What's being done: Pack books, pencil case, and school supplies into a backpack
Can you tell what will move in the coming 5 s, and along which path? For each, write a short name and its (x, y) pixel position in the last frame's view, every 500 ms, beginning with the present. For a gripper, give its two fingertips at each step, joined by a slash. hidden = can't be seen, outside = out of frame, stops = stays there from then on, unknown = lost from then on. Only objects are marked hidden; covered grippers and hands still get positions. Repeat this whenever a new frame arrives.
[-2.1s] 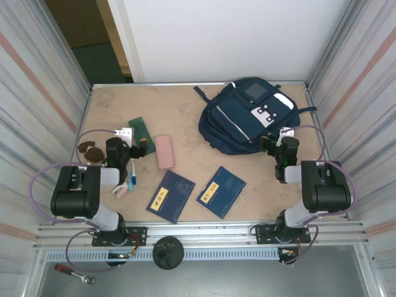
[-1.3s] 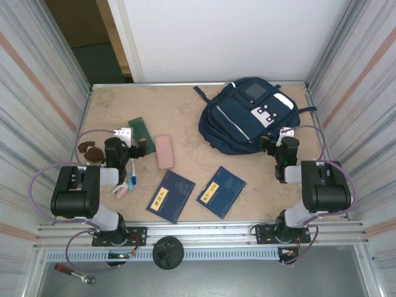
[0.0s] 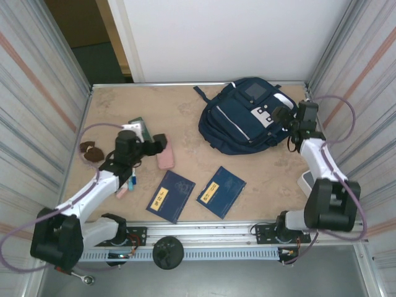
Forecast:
navy backpack: (248, 116) (248, 116) (230, 112) (220, 109) (222, 108) stops
left gripper: (165, 136)/(163, 147) (202, 137)/(199, 148) (204, 136)/(202, 146) (205, 131)/(205, 140) (208, 128)/(208, 136) (208, 126)/(209, 135) (208, 125)/(209, 131) (208, 123)/(209, 127) (210, 134)/(208, 142) (222, 150)/(217, 158) (223, 147)/(220, 149)
right gripper: (277, 108)/(272, 119) (280, 122)/(277, 128) (260, 125)/(257, 131) (243, 128)/(240, 133) (243, 128)/(240, 133) (248, 126)/(246, 130) (248, 128)/(245, 132) (246, 131)/(244, 134) (244, 128)/(242, 132) (242, 126)/(240, 129) (243, 125)/(242, 129)

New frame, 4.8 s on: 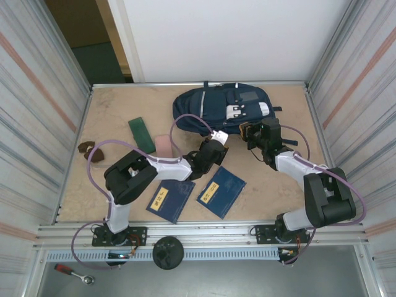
navy backpack: (223, 109) (226, 110) (228, 111) (230, 113) (229, 114) (228, 114) (228, 115) (231, 117) (234, 120) (235, 122) (236, 125)
left gripper: (226, 148)/(223, 150) (218, 146)/(216, 148) (210, 144)/(208, 146) (202, 142)/(201, 144) (206, 143)/(205, 146) (207, 143)/(206, 146) (206, 142)/(205, 145) (200, 139)/(199, 143) (196, 138)/(195, 142) stops
right gripper: (241, 125)/(239, 129) (247, 125)/(245, 129) (252, 125)/(250, 130) (257, 126)/(255, 130) (249, 123)/(246, 132) (226, 136)/(228, 147) (216, 142)/(219, 149) (225, 139)/(226, 144) (228, 139)/(229, 143) (223, 139)/(225, 144) (219, 139)/(221, 144)

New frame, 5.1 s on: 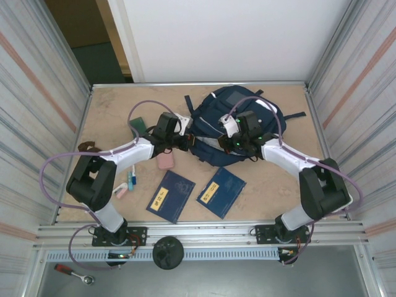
navy backpack: (236, 126) (238, 126) (238, 127) (237, 127) (238, 127) (235, 119) (238, 120) (249, 128) (254, 132) stops
left gripper: (194, 137)/(194, 141) (195, 133)/(195, 138) (196, 132)/(195, 137) (196, 132)/(195, 137) (192, 123)/(192, 126) (191, 113)/(191, 118) (174, 121)/(174, 129) (183, 124)/(182, 130) (196, 125)/(195, 131) (209, 130)/(208, 134) (220, 143)/(218, 149)
right gripper: (218, 139)/(220, 144) (224, 137)/(226, 143) (211, 134)/(214, 143) (205, 136)/(208, 143) (215, 132)/(217, 137) (223, 118)/(224, 123) (239, 125)/(239, 130) (243, 126)/(244, 131) (244, 126)/(245, 131) (245, 125)/(246, 131) (261, 117)/(257, 126)

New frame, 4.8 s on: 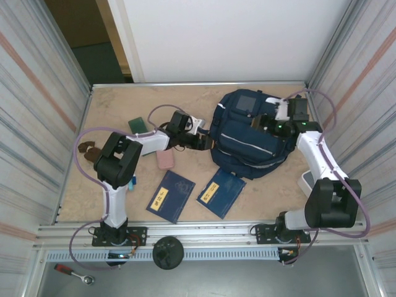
navy backpack: (254, 134) (254, 133) (248, 124) (248, 124) (248, 124) (250, 124) (247, 124) (246, 124) (246, 125) (243, 125) (243, 125)
left gripper: (214, 141)/(213, 147) (228, 146)/(226, 153) (222, 148)/(217, 158) (226, 150)/(221, 160) (226, 148)/(223, 155) (224, 145)/(222, 149) (209, 138)/(207, 144) (205, 129)/(203, 139) (227, 134)/(225, 143) (233, 138)/(230, 146) (223, 132)/(222, 138)
right gripper: (254, 117)/(251, 127) (270, 117)/(266, 124) (249, 110)/(247, 117) (247, 127)/(244, 133) (247, 127)/(244, 133) (252, 130)/(249, 136) (245, 130)/(242, 137) (256, 121)/(253, 130) (256, 138)/(253, 146) (251, 145)/(248, 152) (247, 144)/(244, 151)

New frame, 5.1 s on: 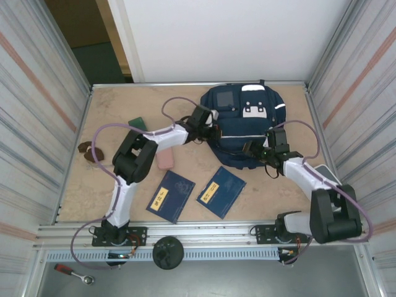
navy backpack: (243, 125) (231, 125) (229, 124) (227, 122) stops
blue book with yellow label: (222, 192) (222, 192) (222, 192) (222, 192) (222, 192) (222, 192) (223, 192) (220, 181) (222, 171) (236, 149) (259, 131)
left gripper: (221, 131)/(220, 136) (206, 112)/(206, 116) (201, 109)/(201, 116) (194, 117)/(193, 127) (210, 168)/(207, 179) (222, 178)/(218, 188) (217, 176)/(214, 186) (211, 169)/(210, 174) (208, 162)/(207, 167) (207, 147)/(205, 156) (216, 139)/(209, 145)
right gripper: (246, 144)/(243, 151) (223, 139)/(226, 148) (222, 133)/(226, 143) (223, 135)/(226, 147) (233, 166)/(233, 178) (235, 182)/(232, 192) (236, 175)/(234, 184) (230, 174)/(229, 180) (224, 172)/(224, 176) (239, 152)/(239, 156) (261, 133)/(260, 137)

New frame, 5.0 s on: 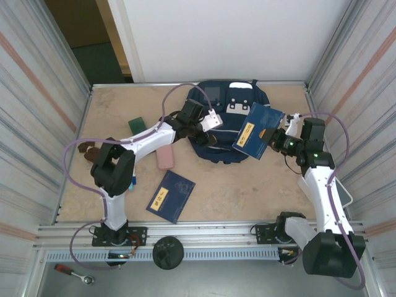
navy backpack: (226, 121) (226, 121) (226, 121) (227, 120) (227, 119) (224, 119) (223, 120) (220, 119) (218, 115) (219, 111) (219, 108)
blue book with yellow label: (259, 131) (264, 134) (262, 135) (262, 137) (258, 139) (242, 144) (232, 128) hidden hidden hidden hidden
left gripper: (216, 139)/(209, 145) (222, 149)/(212, 154) (214, 136)/(207, 142) (217, 137)/(211, 142) (218, 133)/(214, 136) (214, 109)/(211, 113) (214, 99)/(211, 104) (214, 100)/(212, 104) (216, 101)/(213, 106) (219, 117)/(215, 124) (189, 153)/(186, 163)
right gripper: (261, 133)/(260, 137) (265, 135)/(265, 139) (265, 136)/(264, 140) (264, 138)/(264, 141) (261, 140)/(260, 143) (246, 145)/(245, 148) (235, 128)/(234, 132) (226, 115)/(226, 121) (233, 115)/(231, 122) (239, 128)/(236, 137) (204, 168)/(205, 179)

